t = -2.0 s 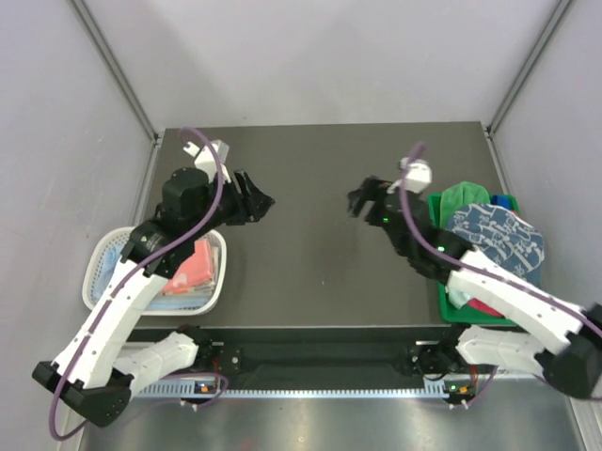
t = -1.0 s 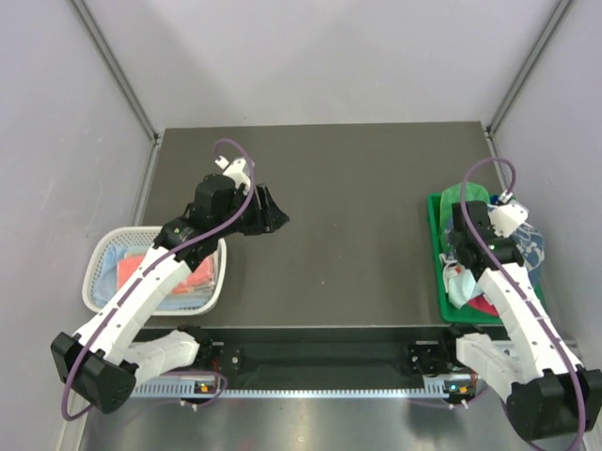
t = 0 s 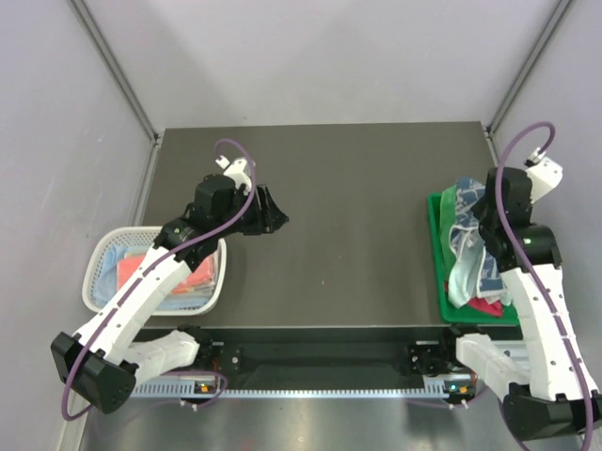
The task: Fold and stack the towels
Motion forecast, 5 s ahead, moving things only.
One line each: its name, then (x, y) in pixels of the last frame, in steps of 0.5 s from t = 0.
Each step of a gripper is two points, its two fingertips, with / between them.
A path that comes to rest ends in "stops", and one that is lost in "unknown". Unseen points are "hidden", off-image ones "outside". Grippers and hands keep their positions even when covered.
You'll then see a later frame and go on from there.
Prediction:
blue patterned towel: (483, 240) (435, 211) (311, 251) (310, 288) (310, 288) (310, 288) (310, 288) (313, 286) (310, 268) (306, 265) (305, 266)
robot's left gripper: (272, 219)/(287, 218) (258, 199)/(274, 197) (241, 192)/(258, 187) (278, 230)/(295, 227) (289, 228)/(306, 228) (294, 224)/(310, 226) (301, 221)/(306, 222) (301, 221)/(302, 221) (286, 198)/(287, 198) (283, 185)/(284, 185) (268, 209)/(282, 207)
robot's right gripper: (491, 202)/(491, 202) (408, 165)/(408, 165) (311, 270)/(311, 270) (334, 316)/(351, 309) (366, 271)/(383, 274) (367, 267)/(382, 270) (366, 262)/(370, 263) (375, 247)/(375, 247) (371, 190)/(371, 190) (364, 191)/(365, 191) (346, 211)/(356, 212)

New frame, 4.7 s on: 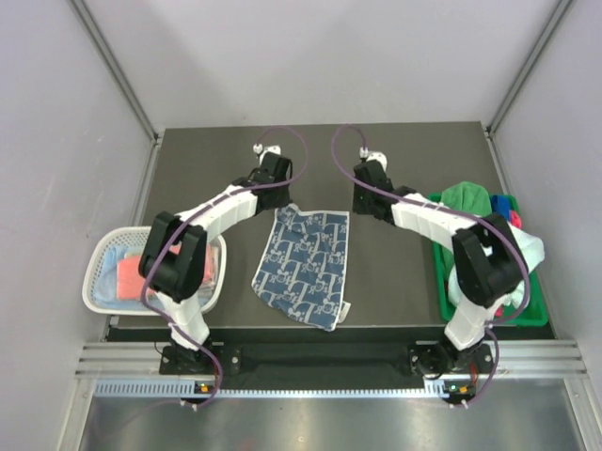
blue patterned towel: (305, 266) (305, 266) (305, 265) (309, 260) (312, 256) (312, 256) (312, 256) (312, 256) (311, 257) (311, 255) (314, 250)
robot's left gripper: (281, 201)/(282, 201) (269, 208)/(283, 205) (271, 202)/(288, 199) (275, 196)/(294, 195) (276, 197)/(294, 196) (282, 196)/(296, 195) (288, 196)/(290, 196) (288, 197)/(288, 197) (285, 200)/(285, 200) (284, 203)/(284, 203) (287, 186)/(287, 186)
robot's right gripper: (356, 205)/(360, 205) (343, 210)/(354, 210) (346, 212)/(352, 212) (356, 209)/(356, 209) (366, 205)/(366, 205) (363, 205)/(374, 206) (362, 210)/(375, 212) (358, 206)/(376, 209) (354, 210)/(368, 212) (358, 209)/(358, 209) (358, 185)/(358, 185)

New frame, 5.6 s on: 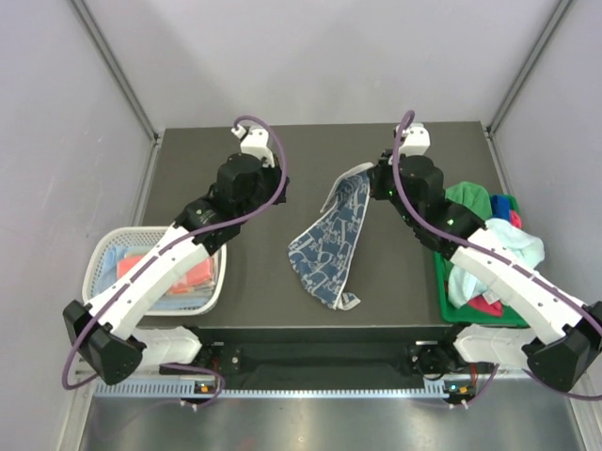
blue patterned towel: (332, 244) (332, 244) (332, 244) (332, 243) (332, 241) (323, 208) (334, 149) (334, 145) (325, 170) (280, 222) (281, 228)
robot's left gripper: (285, 179)/(287, 179) (292, 203)/(304, 204) (311, 206)/(323, 210) (316, 204)/(327, 209) (320, 202)/(320, 202) (301, 152)/(301, 152) (301, 87)/(301, 87) (279, 84)/(279, 84) (282, 125)/(282, 125) (271, 129)/(271, 129) (302, 152)/(302, 152)
robot's right gripper: (369, 170)/(369, 170) (363, 174)/(363, 174) (362, 171)/(362, 171) (362, 171)/(362, 171) (362, 171)/(362, 171) (365, 156)/(365, 156) (374, 88)/(374, 88) (382, 71)/(382, 71) (398, 110)/(398, 110) (403, 107)/(403, 107) (348, 168)/(356, 165)

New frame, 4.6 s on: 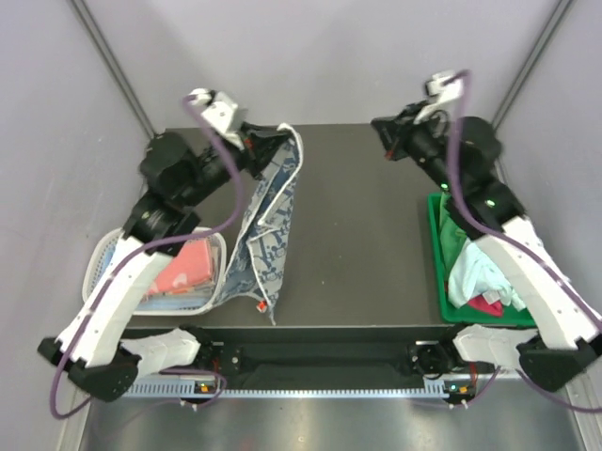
blue patterned towel: (263, 235) (287, 226) (297, 222) (297, 222) (297, 222) (297, 222) (298, 221) (311, 214) (328, 214) (337, 219) (334, 208)
robot's left gripper: (287, 132)/(287, 132) (303, 151)/(303, 151) (305, 152)/(305, 152) (306, 152)/(306, 152) (306, 152)/(306, 152) (307, 152)/(307, 152) (308, 152)/(308, 152) (303, 160)/(303, 160) (284, 159)/(284, 159) (289, 156)/(289, 156) (296, 139)/(296, 139)
robot's right gripper: (373, 120)/(373, 120) (350, 163)/(360, 159) (311, 211)/(331, 197) (300, 210)/(327, 197) (308, 215)/(328, 206) (310, 219)/(326, 212) (326, 218)/(327, 217) (348, 191)/(348, 191) (384, 151)/(384, 151) (382, 141)/(382, 141) (366, 130)/(366, 130)

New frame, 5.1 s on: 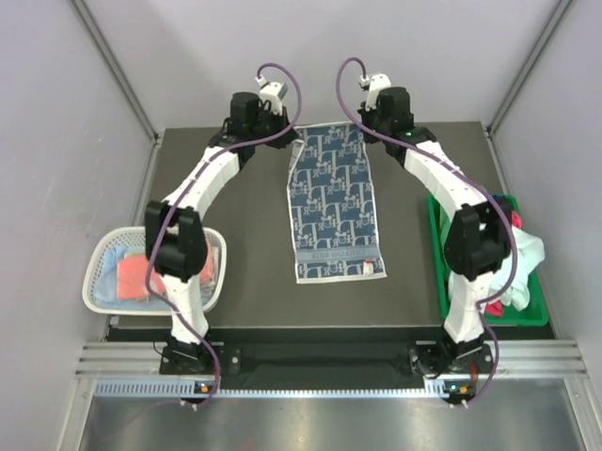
blue patterned towel: (334, 207) (336, 210) (337, 224) (337, 228) stops
robot's left gripper: (295, 135)/(295, 135) (300, 154)/(300, 154) (297, 184)/(300, 185) (294, 215)/(294, 215) (294, 222)/(294, 222) (292, 231)/(301, 232) (278, 242)/(289, 240) (287, 237)/(294, 235) (291, 237)/(291, 237) stops
robot's right gripper: (364, 127)/(364, 127) (367, 154)/(367, 154) (372, 186)/(372, 186) (372, 216)/(372, 216) (374, 224)/(377, 223) (378, 232)/(387, 232) (372, 239)/(381, 240) (370, 241)/(378, 242) (370, 241)/(378, 242) (372, 239)/(374, 239) (375, 239)/(375, 239)

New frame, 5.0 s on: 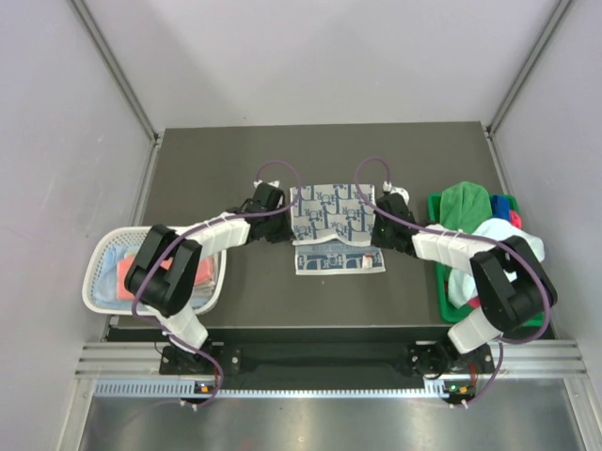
robot's left gripper: (294, 238)/(294, 238) (297, 236)/(297, 236) (299, 237)/(299, 237) (299, 250)/(299, 250) (296, 258)/(296, 258) (294, 264)/(294, 264) (291, 267)/(297, 265) (288, 213)/(299, 210) (298, 204)/(306, 203) (292, 203)/(300, 202) (289, 196)/(298, 195)
robot's right gripper: (375, 239)/(375, 239) (380, 231)/(380, 231) (386, 233)/(386, 233) (391, 247)/(391, 247) (391, 256)/(391, 256) (387, 263)/(387, 263) (385, 265)/(390, 266) (376, 219)/(386, 221) (363, 201)/(367, 202) (374, 200)/(378, 201) (380, 197)/(387, 199)

